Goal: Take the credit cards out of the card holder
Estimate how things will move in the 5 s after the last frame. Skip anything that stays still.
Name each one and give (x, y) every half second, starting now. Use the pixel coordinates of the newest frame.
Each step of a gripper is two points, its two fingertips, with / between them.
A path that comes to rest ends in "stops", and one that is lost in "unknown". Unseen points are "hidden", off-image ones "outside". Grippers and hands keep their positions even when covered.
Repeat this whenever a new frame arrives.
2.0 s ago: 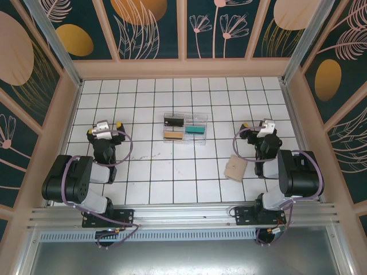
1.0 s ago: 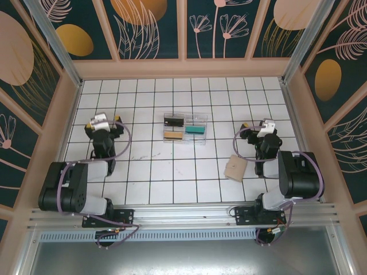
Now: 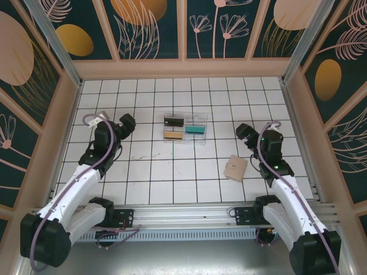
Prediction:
tan card holder: (236, 168) (236, 168) (235, 168) (206, 163) (196, 159) (195, 160) (191, 160) (187, 160) stops
robot's left gripper: (113, 129)/(128, 117) (119, 133)/(136, 123) (122, 133)/(139, 124) (125, 132)/(142, 123) (126, 132)/(143, 124) (138, 137)/(154, 132) (143, 144)/(155, 141) (162, 158)/(173, 157) (172, 157)/(181, 157) (176, 156)/(184, 157) (180, 156)/(186, 157)
robot's right gripper: (242, 126)/(255, 138) (233, 155)/(247, 167) (227, 159)/(242, 171) (197, 155)/(214, 162) (186, 151)/(204, 156) (189, 153)/(207, 158) (179, 155)/(197, 159) (199, 159)/(202, 160) (199, 163)/(199, 163) stops

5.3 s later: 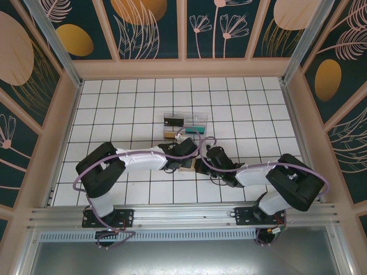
robot's left gripper: (180, 157)/(187, 158) (182, 157)/(184, 157) (182, 157)/(182, 157) (175, 157)/(176, 157) (178, 152)/(179, 152) (179, 153)/(179, 153) (182, 152)/(182, 152) (182, 151)/(182, 151) (170, 154)/(172, 154) (156, 156)/(167, 155) (169, 159)/(172, 158)
robot's right gripper: (196, 163)/(196, 163) (196, 163)/(196, 163) (197, 164)/(197, 164) (195, 159)/(198, 160) (191, 155)/(200, 157) (190, 156)/(199, 158) (188, 156)/(199, 158) (191, 156)/(194, 157) (192, 155)/(193, 155) (187, 153)/(187, 153) (191, 154)/(191, 154)

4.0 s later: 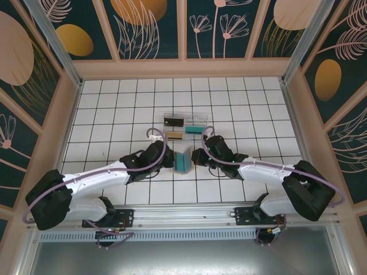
robot's left gripper: (171, 154)/(172, 154) (156, 156)/(167, 155) (169, 159)/(172, 158) (168, 161)/(172, 161) (169, 161)/(173, 161) (169, 160)/(175, 160) (172, 157)/(179, 157) (170, 163)/(176, 163) (168, 163)/(175, 163) (171, 165)/(179, 164) (174, 164)/(186, 164)
robot's right gripper: (192, 155)/(193, 155) (187, 153)/(187, 153) (191, 154)/(191, 154) (200, 160)/(200, 160) stops

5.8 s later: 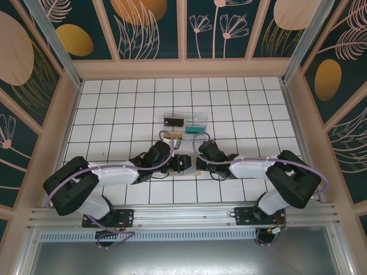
robot's left gripper: (186, 161)/(192, 161) (172, 155)/(175, 155) (169, 161)/(172, 161) stops
robot's right gripper: (199, 161)/(200, 161) (198, 156)/(202, 156) (187, 159)/(188, 159) (183, 163)/(184, 164) stops

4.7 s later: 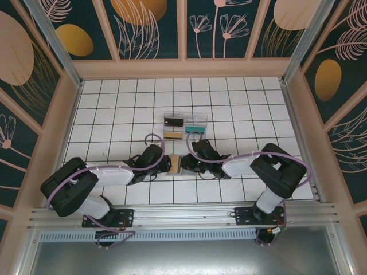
gold credit card with black stripe: (176, 164) (176, 164) (177, 164) (177, 164) (177, 164) (178, 164) (180, 164) (181, 164) (187, 163) (193, 162) (194, 143)
robot's left gripper: (170, 162)/(170, 162) (170, 162)/(170, 162) (170, 162)/(170, 162) (170, 162)/(171, 162) (170, 162)/(171, 162) (170, 162)/(170, 162) (169, 162)/(169, 162) (169, 162)/(169, 162) (169, 162)/(169, 162) (169, 162)/(169, 162) (159, 153)/(176, 150)
robot's right gripper: (181, 163)/(183, 164) (182, 164)/(182, 164) (185, 162)/(185, 162) (183, 165)/(184, 165) (182, 165)/(183, 165) (182, 165)/(182, 165) (186, 164)/(187, 164) (184, 163)/(187, 164) (187, 162)/(187, 162) (198, 160)/(198, 160) (200, 140)/(201, 140)

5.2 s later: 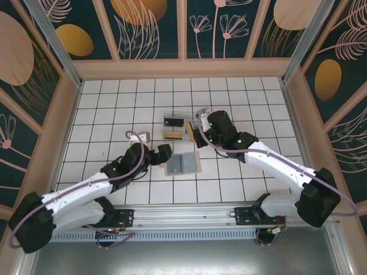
gold credit card with black stripe: (191, 132) (175, 135) hidden hidden hidden hidden (174, 136) stops
robot's left gripper: (152, 150)/(169, 147) (135, 156)/(151, 152) (132, 159)/(148, 154) (131, 159)/(147, 154) (131, 159)/(147, 155) (131, 160)/(148, 155) (137, 161)/(153, 157) (158, 159)/(168, 157) (166, 163)/(173, 162) (167, 165)/(174, 164) (171, 165)/(178, 164)
robot's right gripper: (195, 132)/(195, 132) (176, 130)/(176, 130) (175, 134)/(175, 133) (174, 136)/(174, 136) (173, 135)/(174, 131) (174, 135)/(175, 127) (179, 134)/(183, 128) (194, 154)/(200, 151) (197, 162)/(200, 161) stops

